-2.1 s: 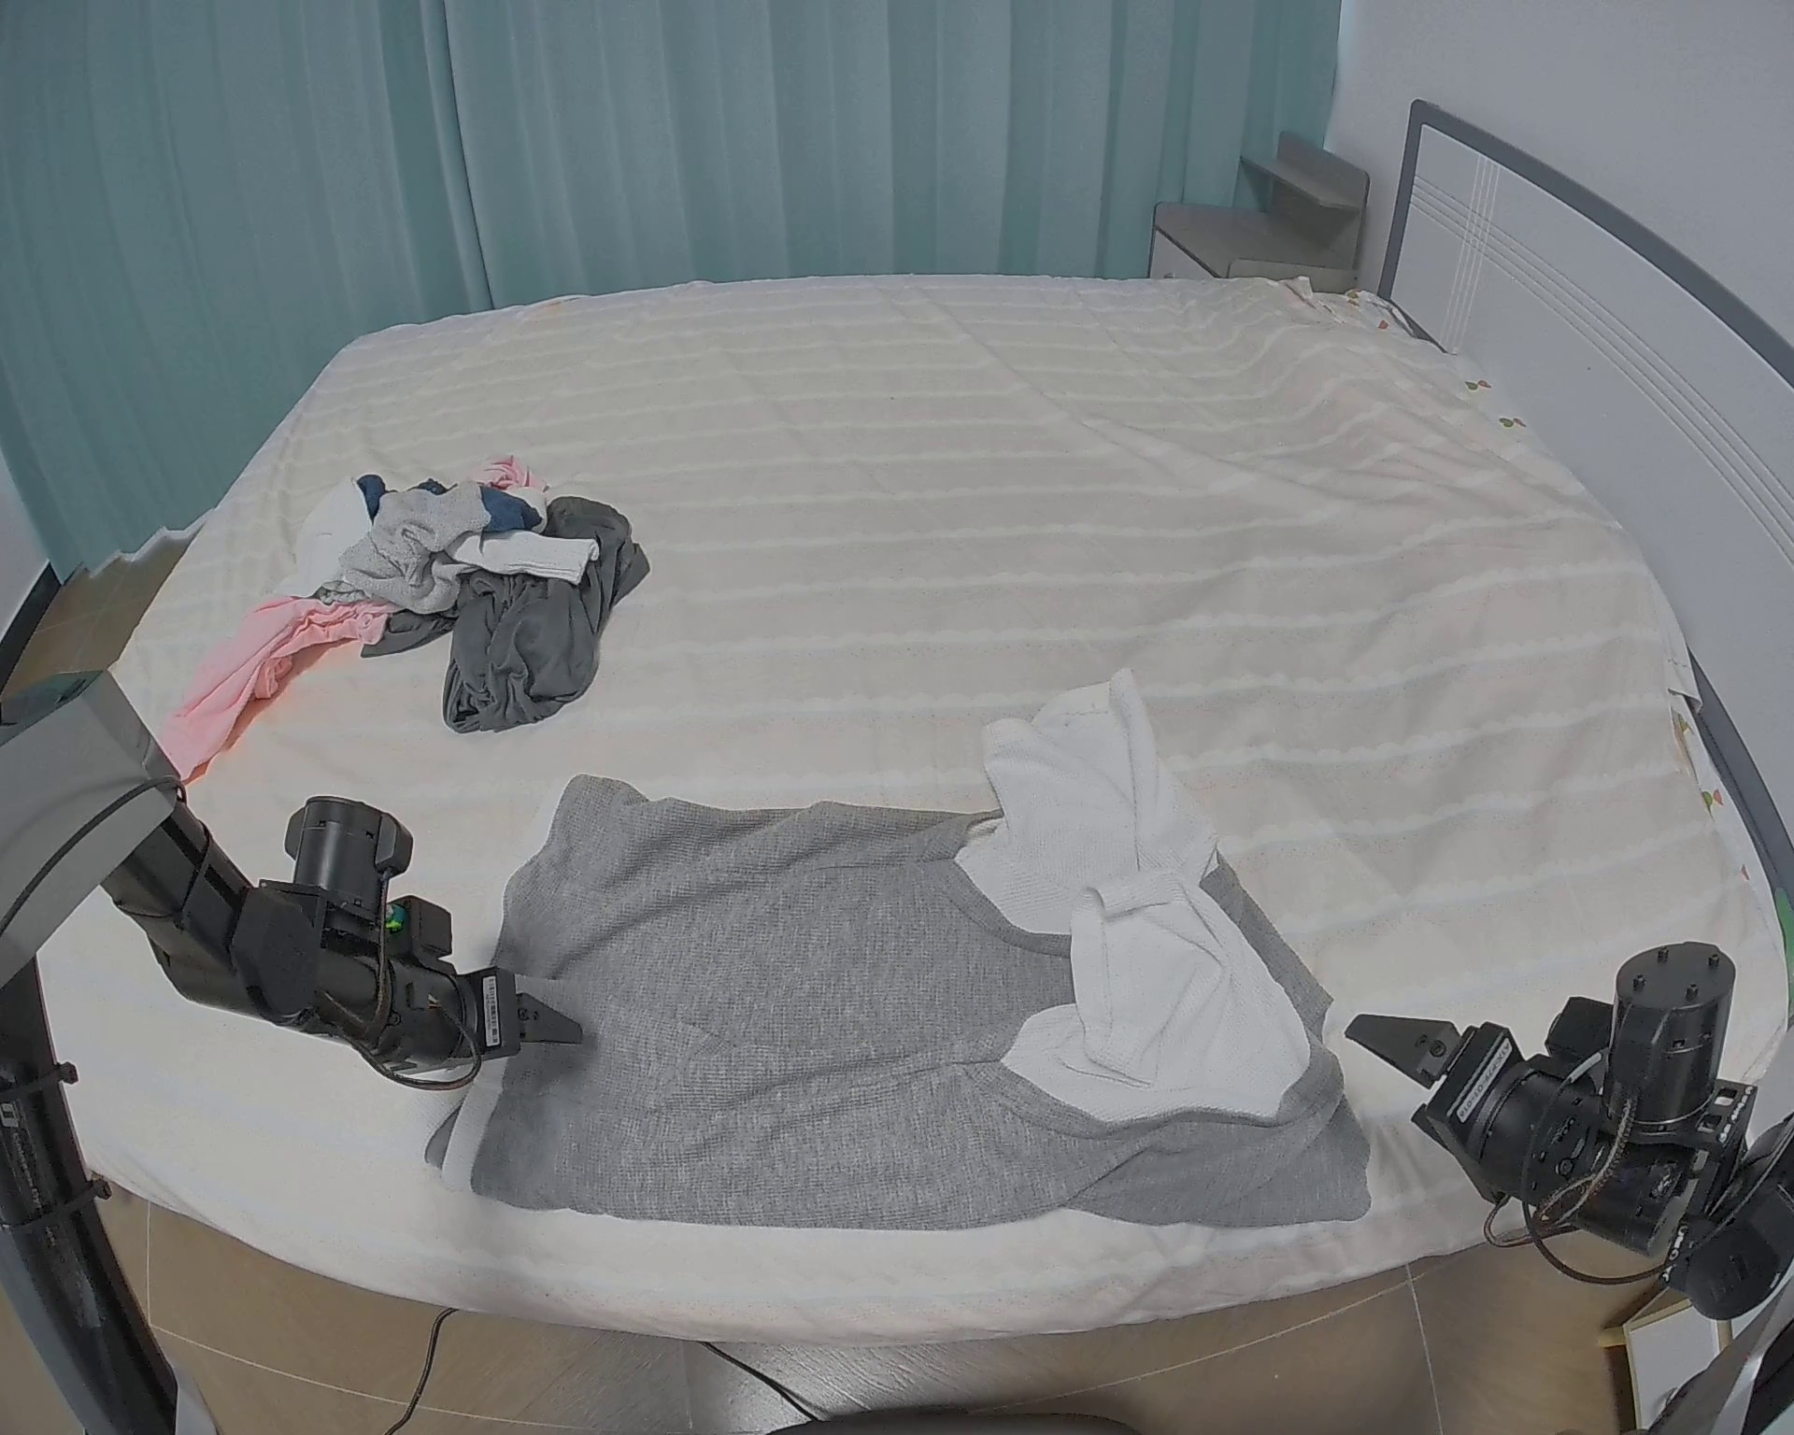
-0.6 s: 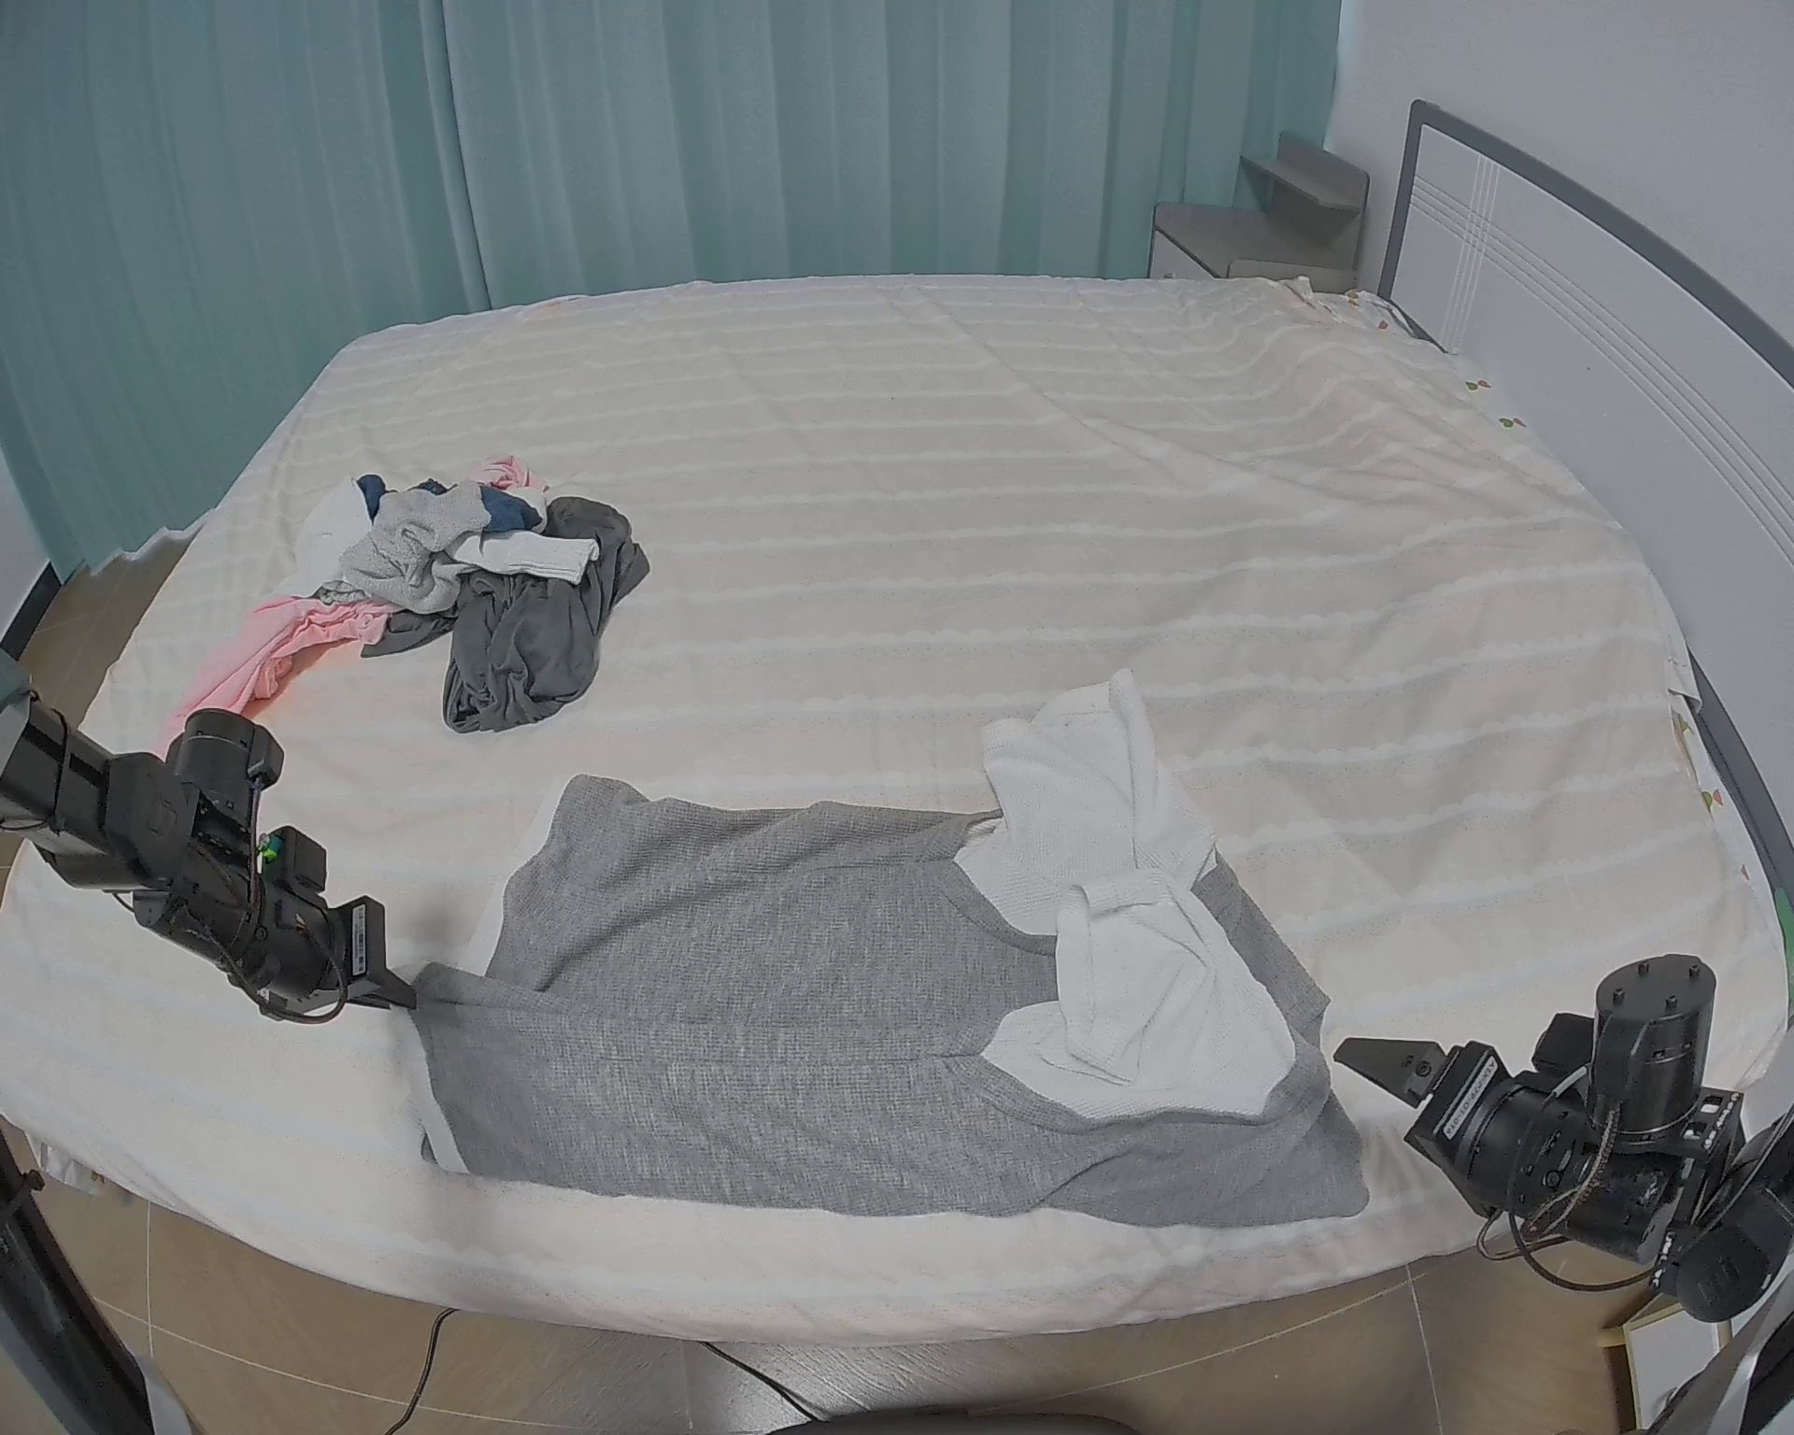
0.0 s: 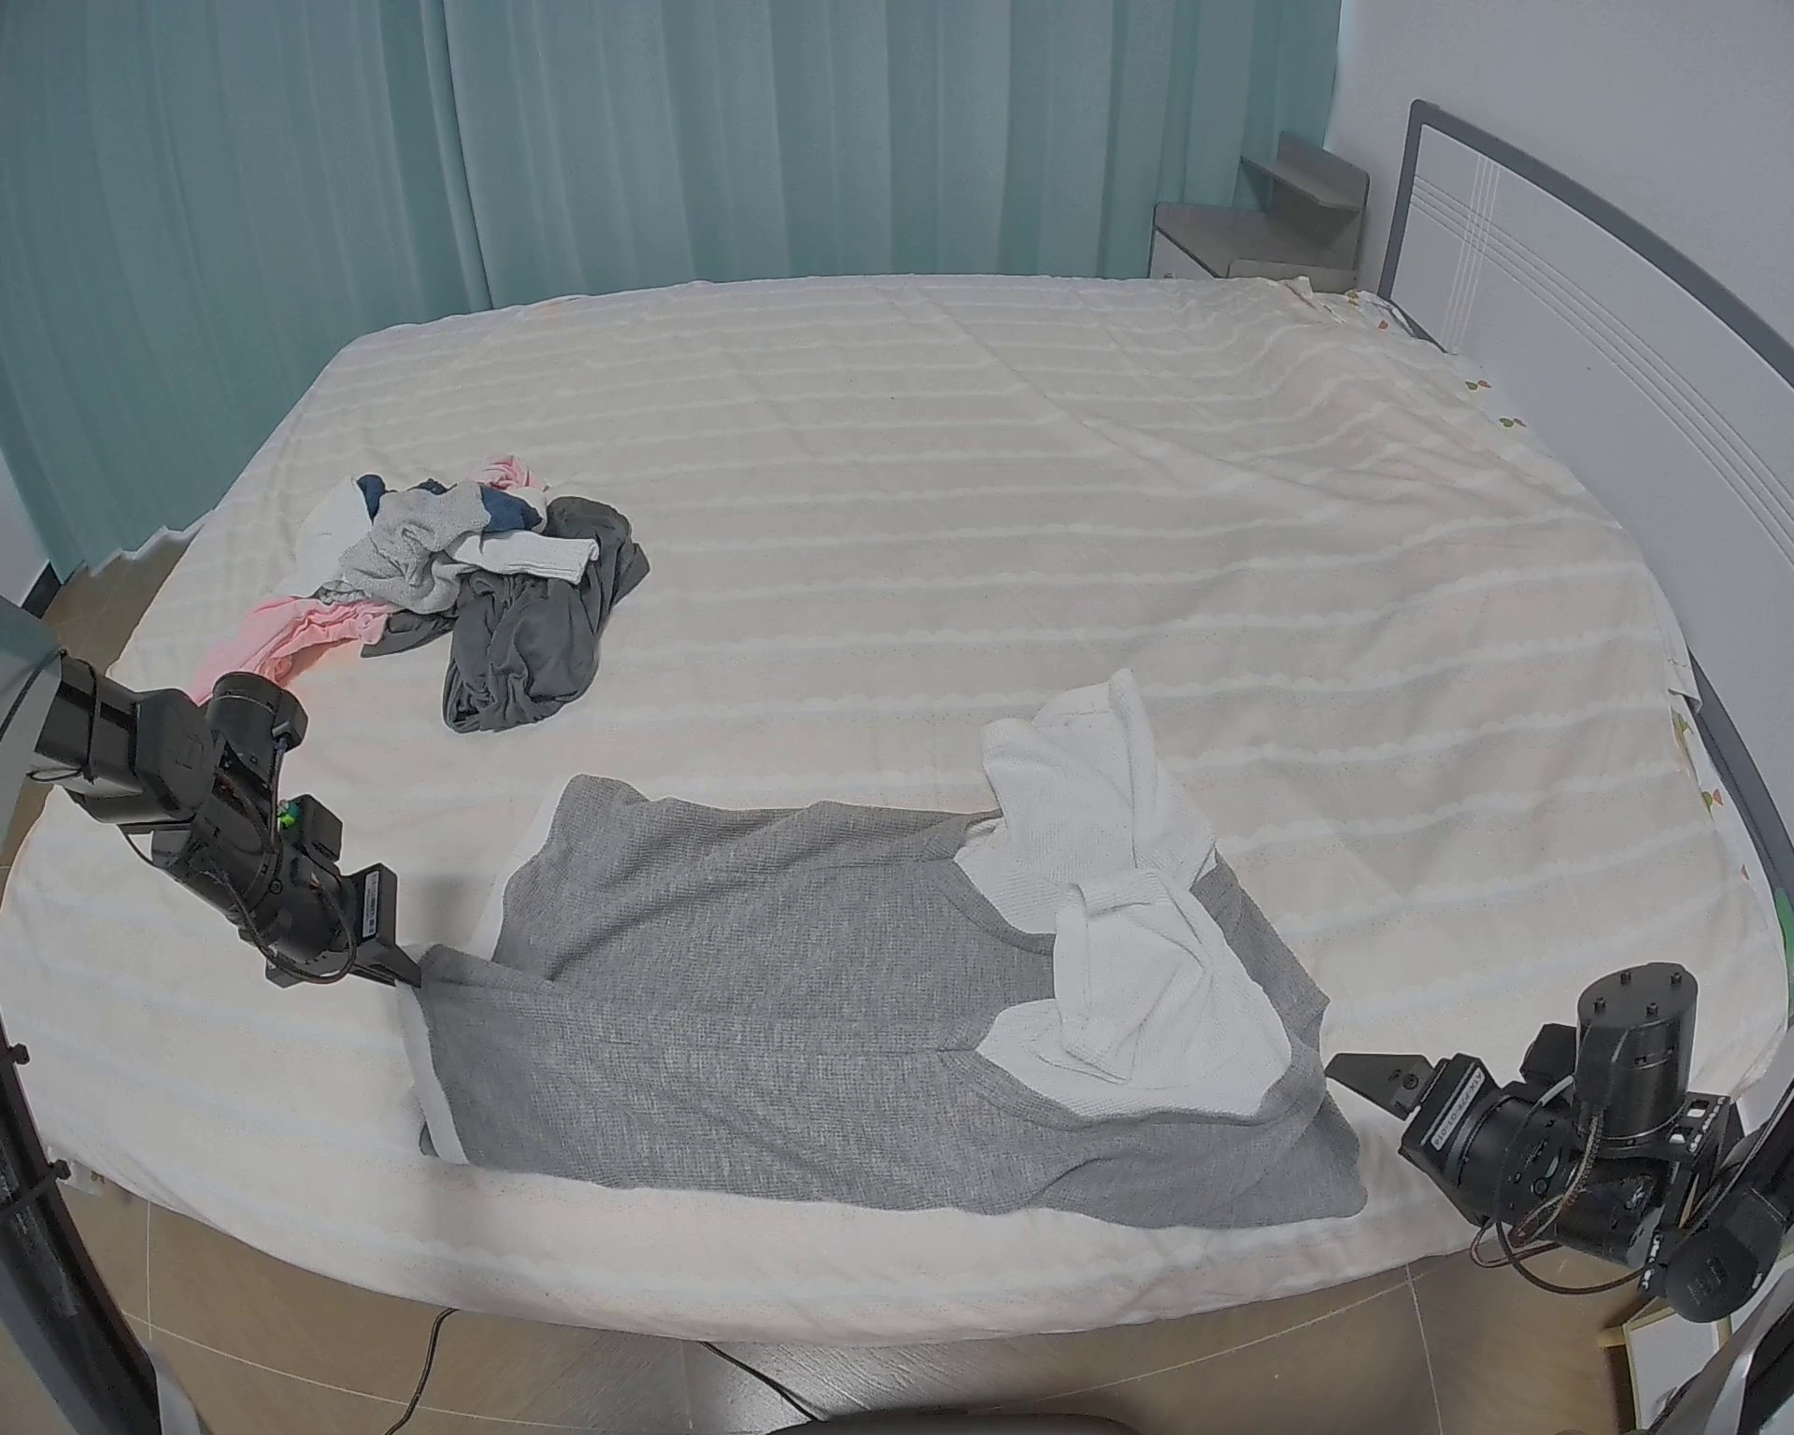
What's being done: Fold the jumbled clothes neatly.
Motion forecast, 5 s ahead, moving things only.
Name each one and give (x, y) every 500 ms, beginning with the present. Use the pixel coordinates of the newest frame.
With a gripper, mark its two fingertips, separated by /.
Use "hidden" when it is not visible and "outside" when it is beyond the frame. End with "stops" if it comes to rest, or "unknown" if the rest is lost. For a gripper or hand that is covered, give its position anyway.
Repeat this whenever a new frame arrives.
robot's left gripper: (406, 977)/(411, 975) (379, 1011)/(480, 980) (365, 1037)/(467, 1008) (430, 1099)/(539, 1083) (458, 1106)/(574, 1089) (471, 1126)/(588, 1105) (477, 1125)/(593, 1097) (480, 1133)/(597, 1107) stops
robot's right gripper: (1334, 1057)/(1403, 1136) (1309, 1017)/(1381, 1076) (1248, 996)/(1323, 1018) (1219, 1005)/(1290, 1020) (1204, 1037)/(1275, 1046) (1256, 1023)/(1259, 1023) (1302, 998)/(1304, 999) (1351, 964)/(1354, 965) (1368, 970)/(1371, 971) (1276, 883)/(1337, 919) (1147, 781)/(1231, 789)

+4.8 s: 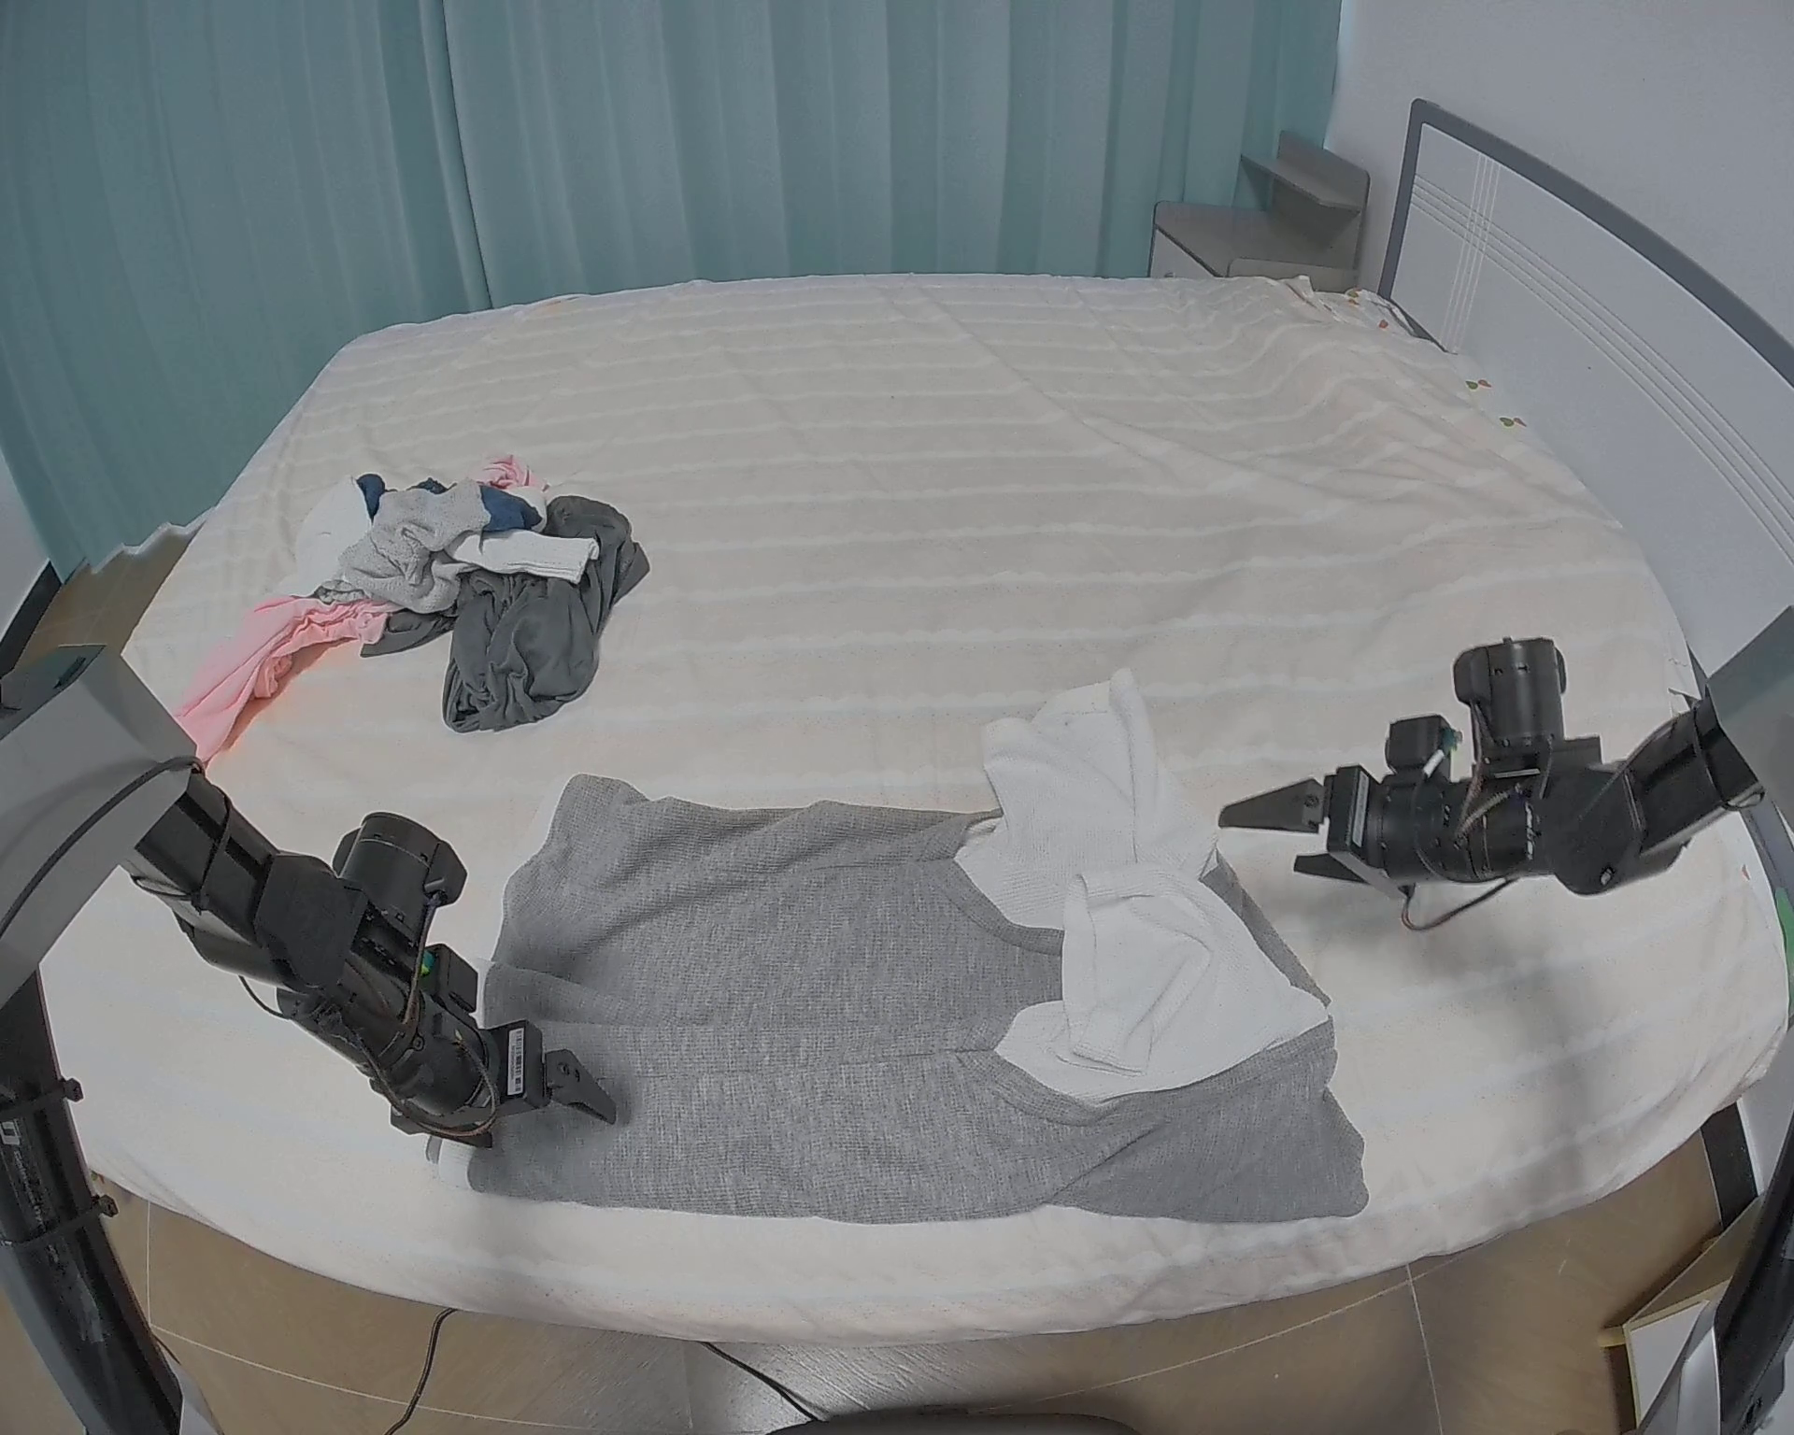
robot's right gripper: (1204, 799)/(1280, 841) (1078, 845)/(1161, 817) (1068, 873)/(1148, 841) (1082, 899)/(1141, 872) (1128, 865)/(1133, 864) (1178, 799)/(1183, 800) (1201, 770)/(1206, 771) (1230, 784)/(1235, 786) (1205, 759)/(1283, 793) (1108, 759)/(1208, 796) (1034, 901)/(1129, 855)

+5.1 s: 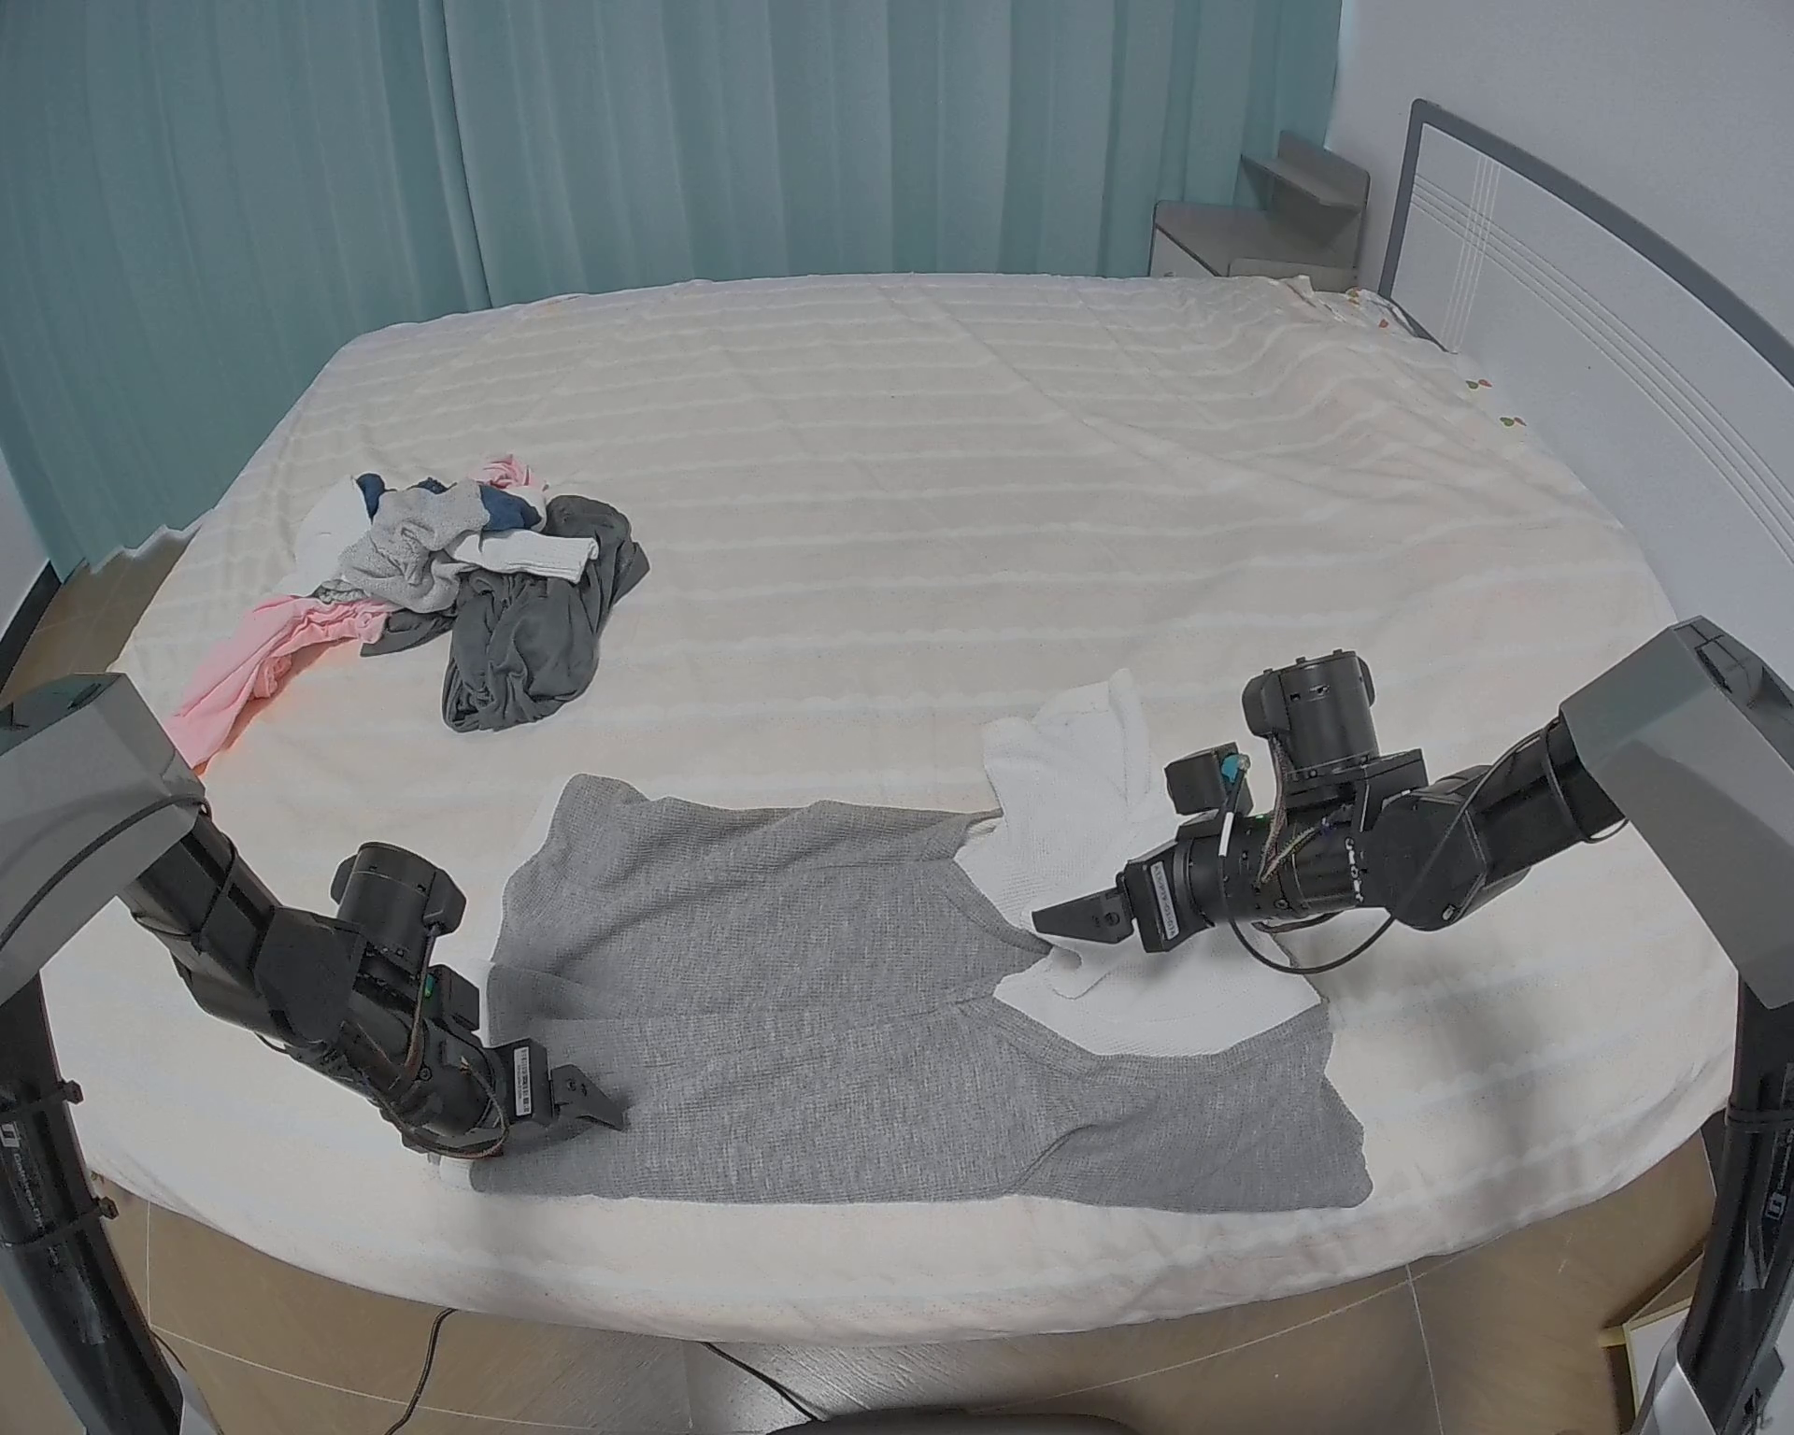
robot's left gripper: (499, 1139)/(612, 1112) (501, 1137)/(613, 1110) (501, 1138)/(613, 1111) (501, 1138)/(613, 1111) (501, 1138)/(613, 1111) (501, 1138)/(613, 1111) (505, 1096)/(608, 1043) (446, 1054)/(550, 1001) (448, 1062)/(551, 1016) (446, 1074)/(549, 1032) (472, 1077)/(574, 1026)
robot's right gripper: (1023, 915)/(1117, 864) (987, 967)/(1079, 905) (1011, 974)/(1086, 925) (1052, 926)/(1057, 923) (1045, 838)/(1050, 836) (1020, 828)/(1026, 826) (977, 853)/(1090, 833) (1096, 952)/(1214, 937) (1214, 1002)/(1326, 994) (1239, 1002)/(1348, 995) (1241, 1010)/(1350, 1002)

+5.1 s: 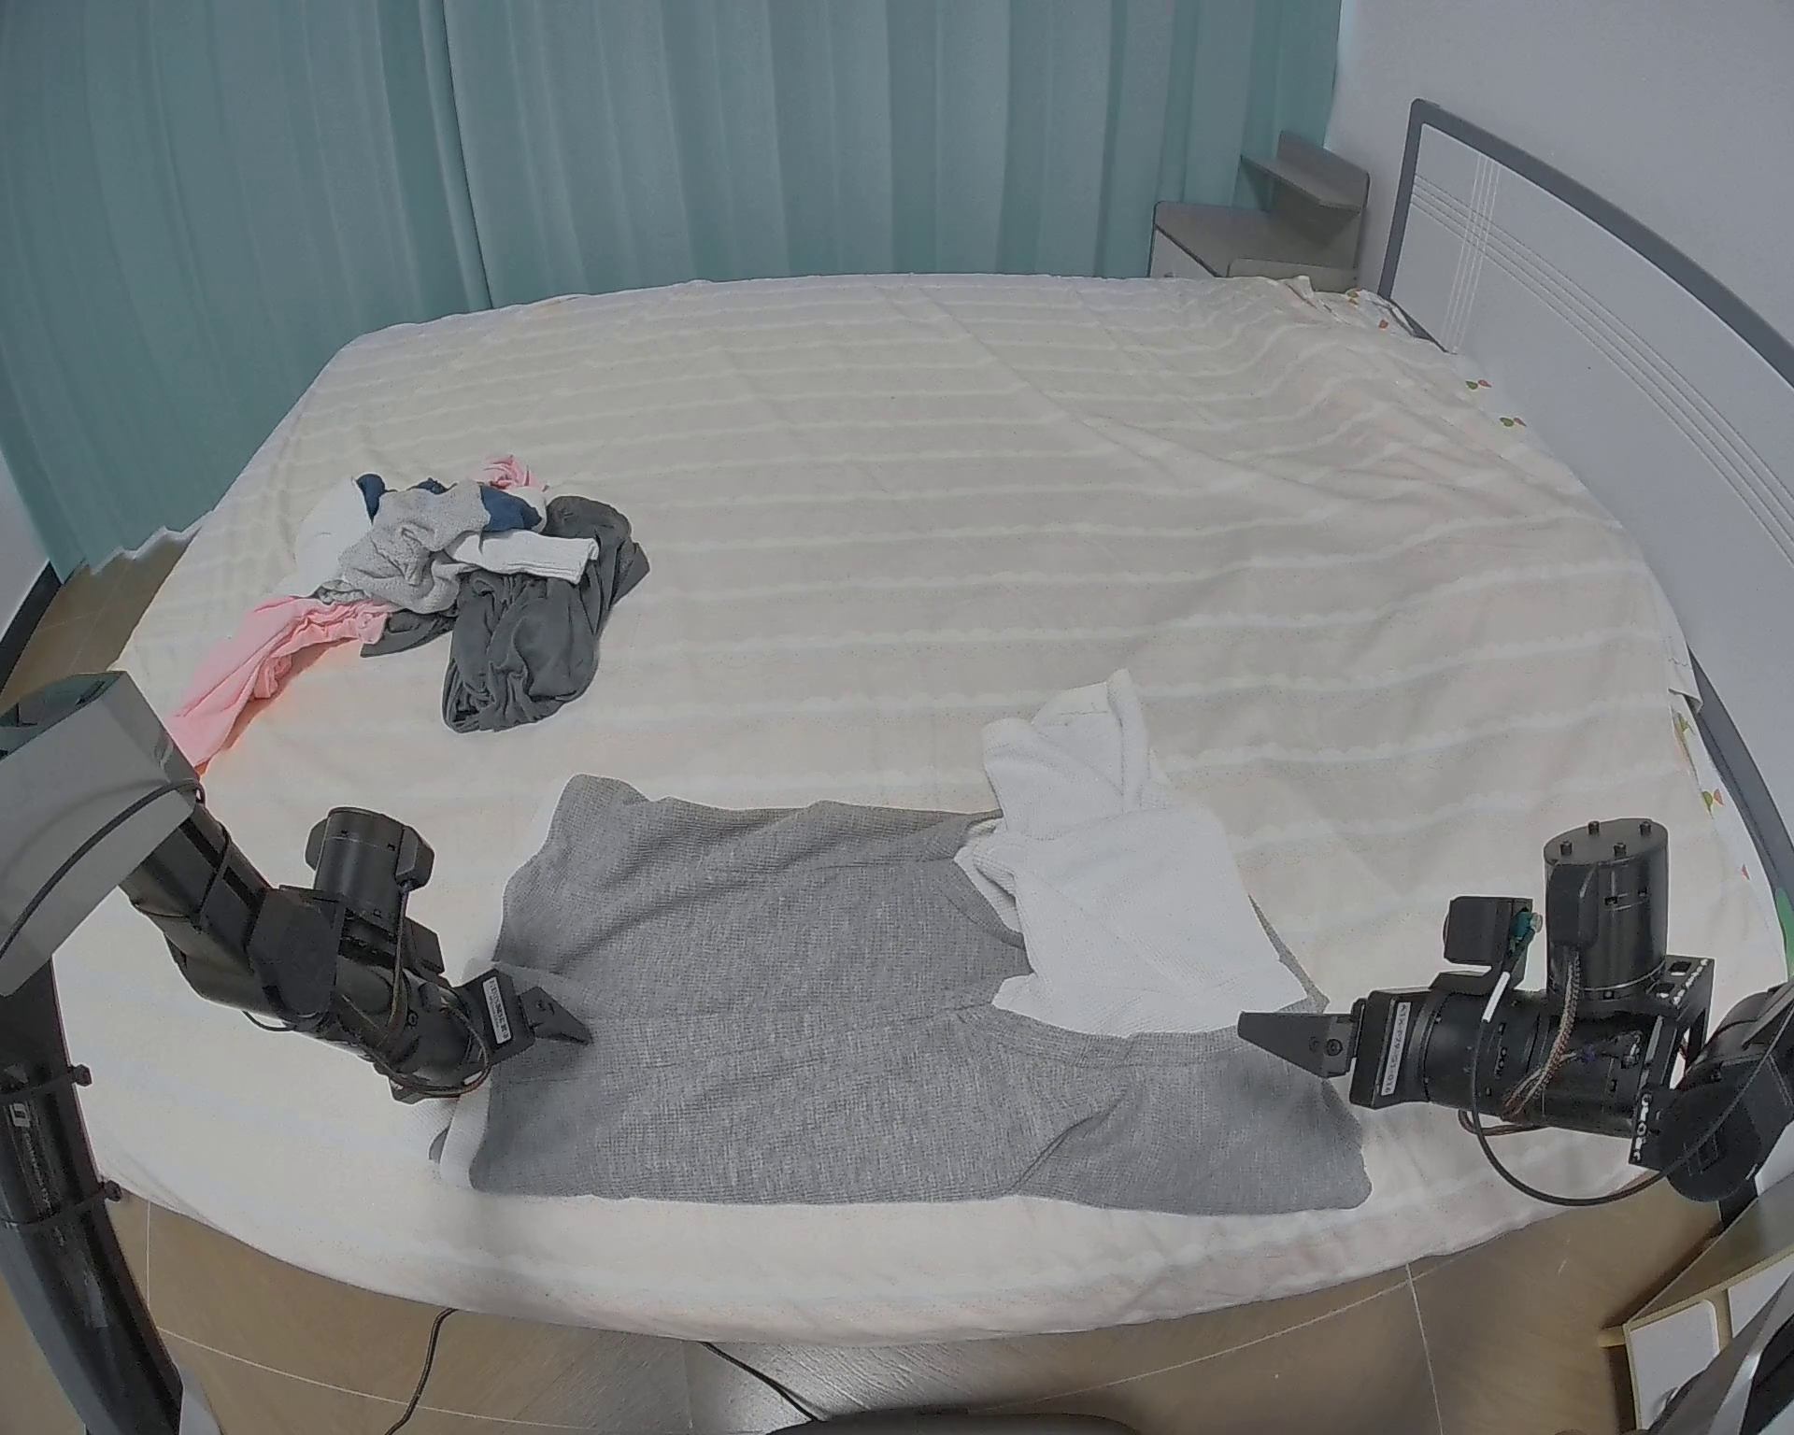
gray shirt with white sleeves: (928, 992) (927, 992) (924, 992) (919, 992) (918, 993) (922, 995) (922, 995) (922, 999) (921, 1040) (919, 1089) (919, 1093)
robot's left gripper: (474, 1079)/(575, 1028) (513, 1063)/(519, 1060) (465, 1061)/(471, 1057) (429, 1048)/(435, 1043) (423, 1045)/(429, 1038) (390, 1081)/(473, 989) (469, 1043)/(587, 977) (522, 1050)/(646, 973) (522, 1046)/(648, 968) (458, 1138)/(598, 1135) (443, 1185)/(584, 1203)
robot's right gripper: (1242, 1008)/(1351, 1002) (1245, 1007)/(1354, 1001) (1246, 1025)/(1351, 1031) (1232, 1048)/(1336, 1055) (1216, 1086)/(1317, 1088) (1240, 1015)/(1334, 1029) (1218, 889)/(1312, 918) (1233, 924)/(1330, 949) (1225, 909)/(1322, 933) (1187, 991)/(1300, 995) (1122, 1033)/(1249, 1006)

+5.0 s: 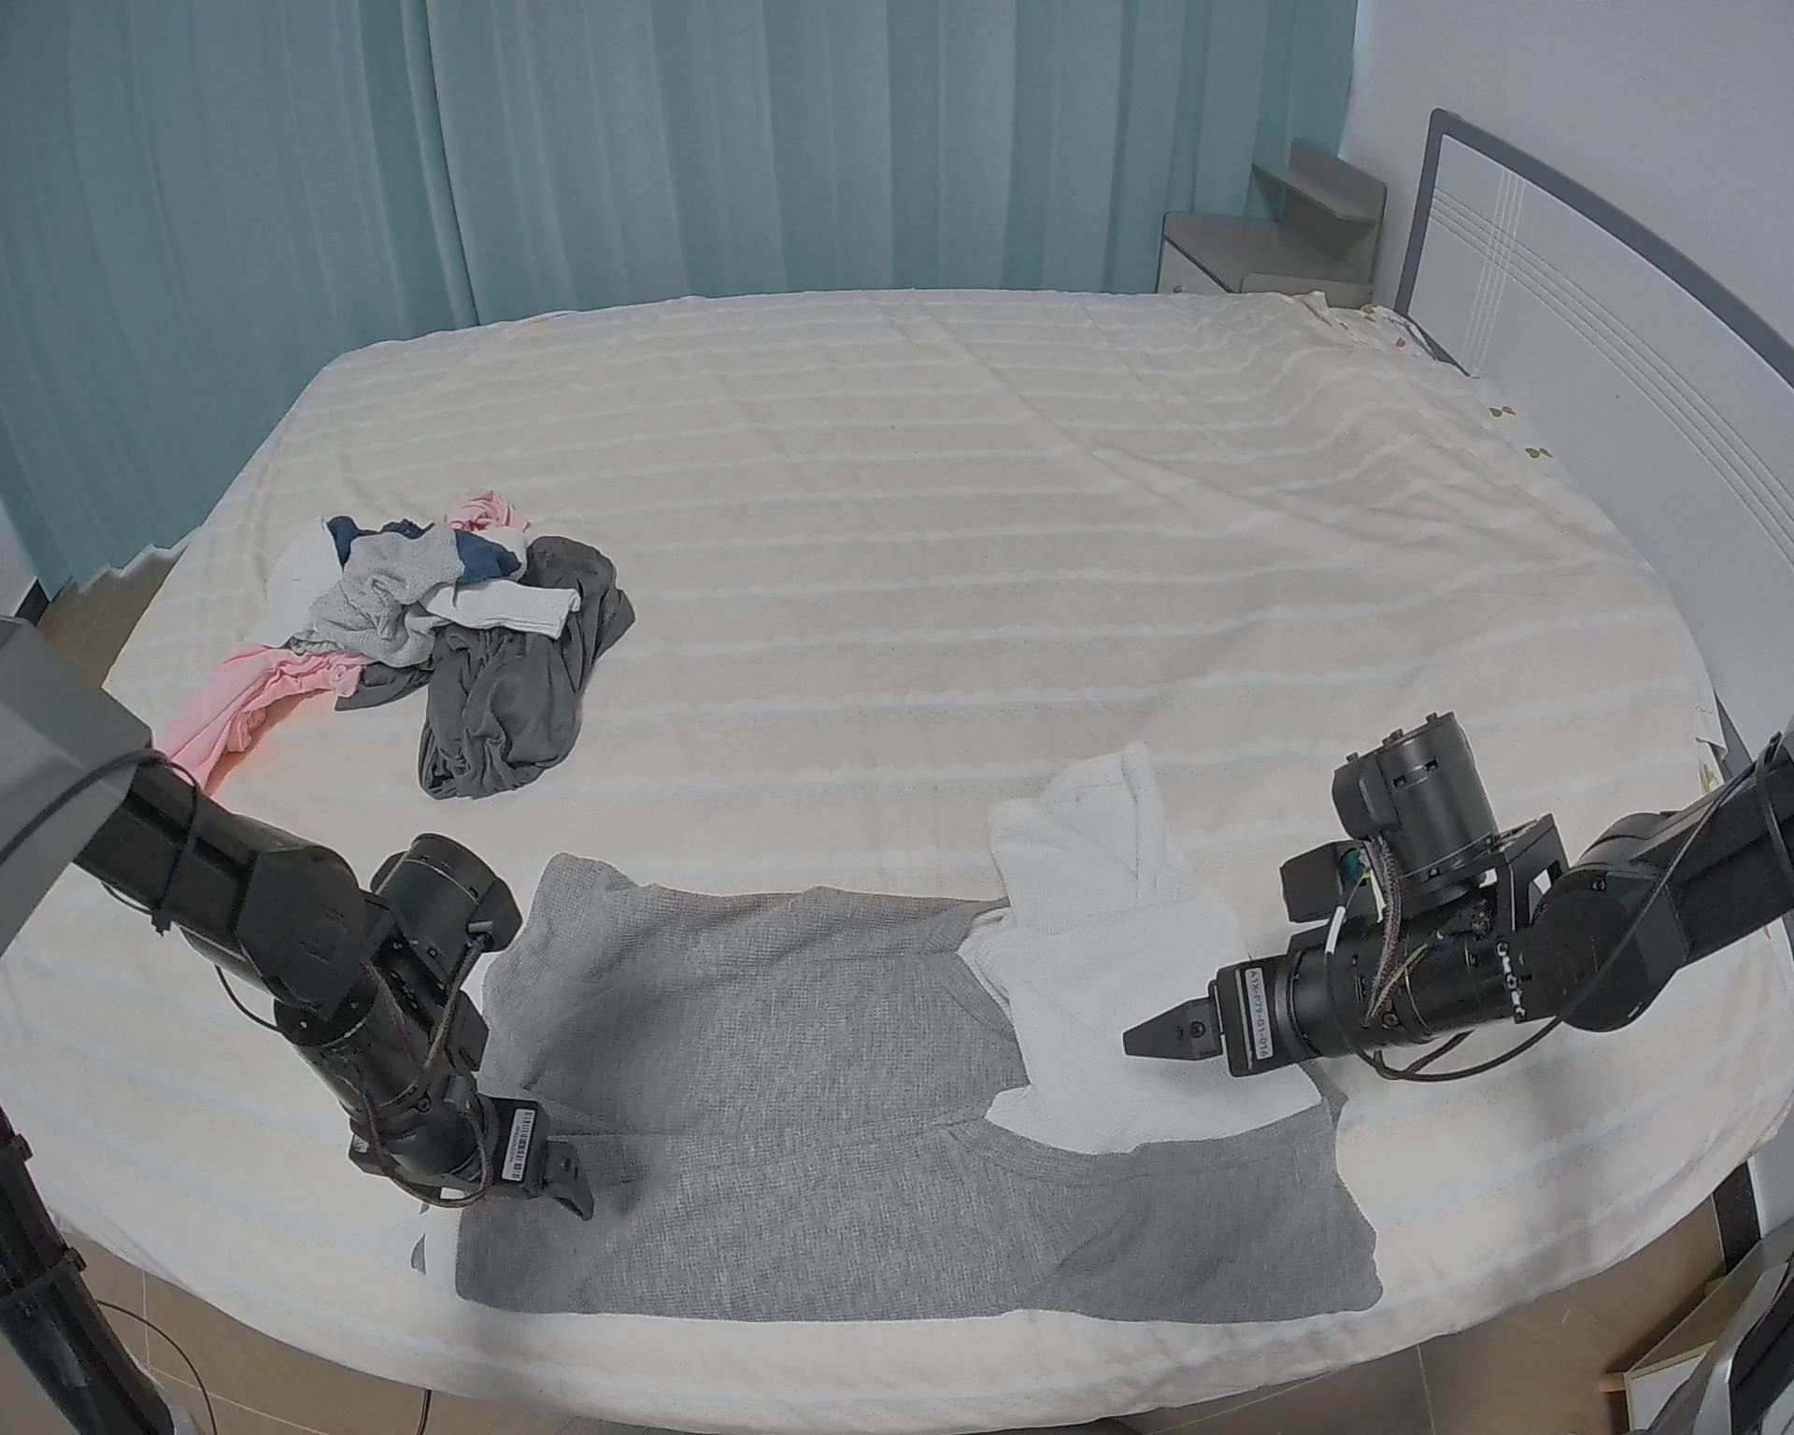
robot's left gripper: (443, 1185)/(584, 1203) (491, 1199)/(634, 1208) (496, 1211)/(639, 1218) stops
robot's right gripper: (1122, 1033)/(1249, 1006) (1127, 1067)/(1250, 1007) (1064, 1072)/(1185, 1012) (1037, 1066)/(1158, 1018) (1027, 1047)/(1152, 1008) (1094, 1052)/(1226, 1016) (1110, 1057)/(1236, 1025) (1113, 1045)/(1239, 1015) (1171, 1032)/(1295, 1008) (1167, 1040)/(1288, 1018) (1179, 947)/(1301, 938)

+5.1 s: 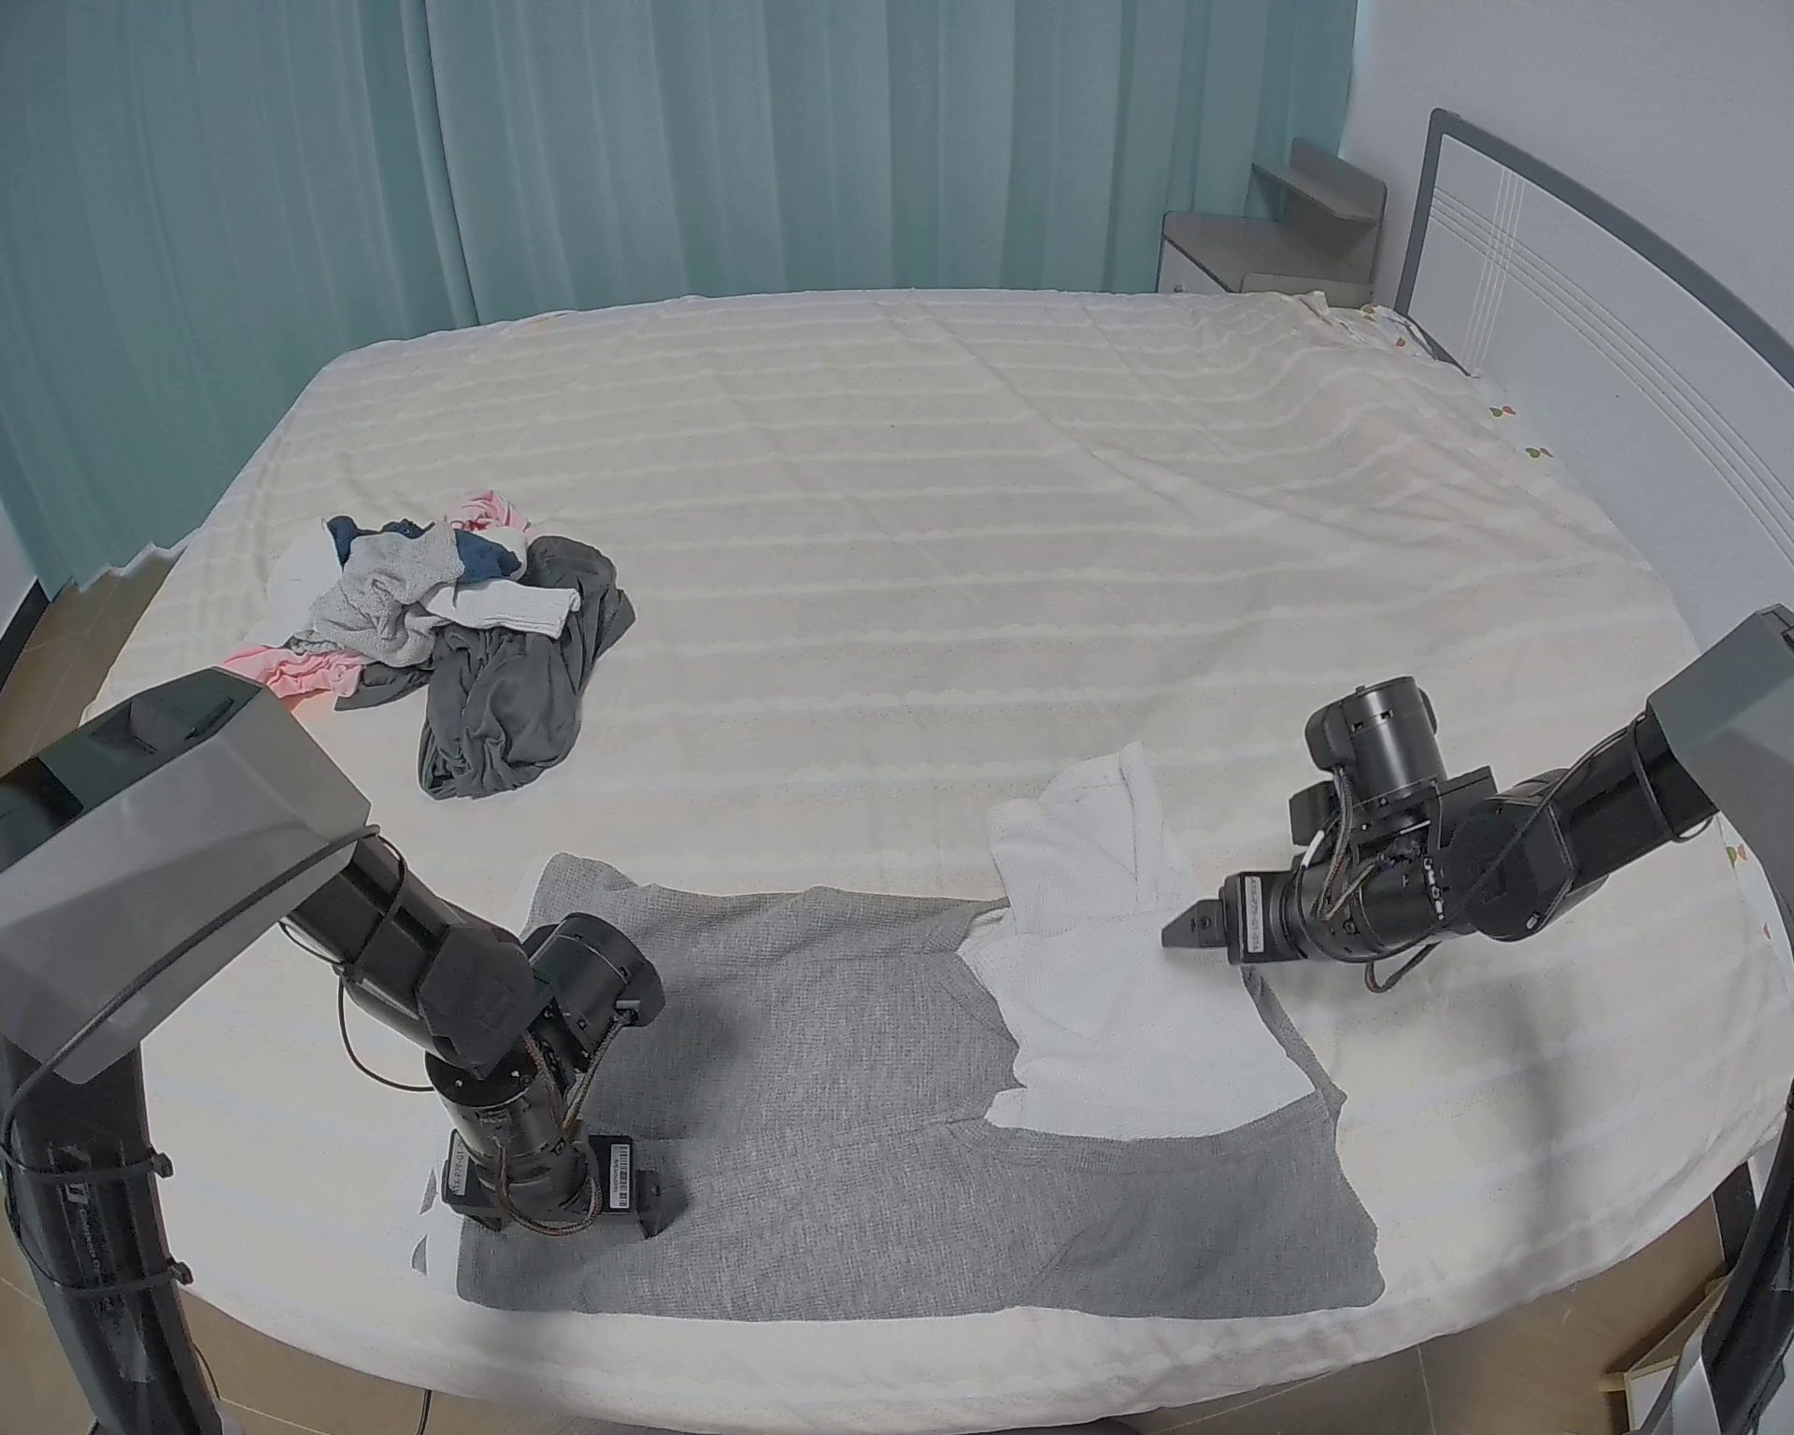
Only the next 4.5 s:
robot's right gripper: (1156, 913)/(1273, 910) (1150, 916)/(1234, 903) (1116, 932)/(1199, 917) (1159, 941)/(1164, 940) (1183, 949)/(1188, 948) (1191, 929)/(1196, 928) (1187, 914)/(1192, 913) (1189, 946)/(1198, 944) (1162, 919)/(1255, 902) (1123, 903)/(1217, 891)

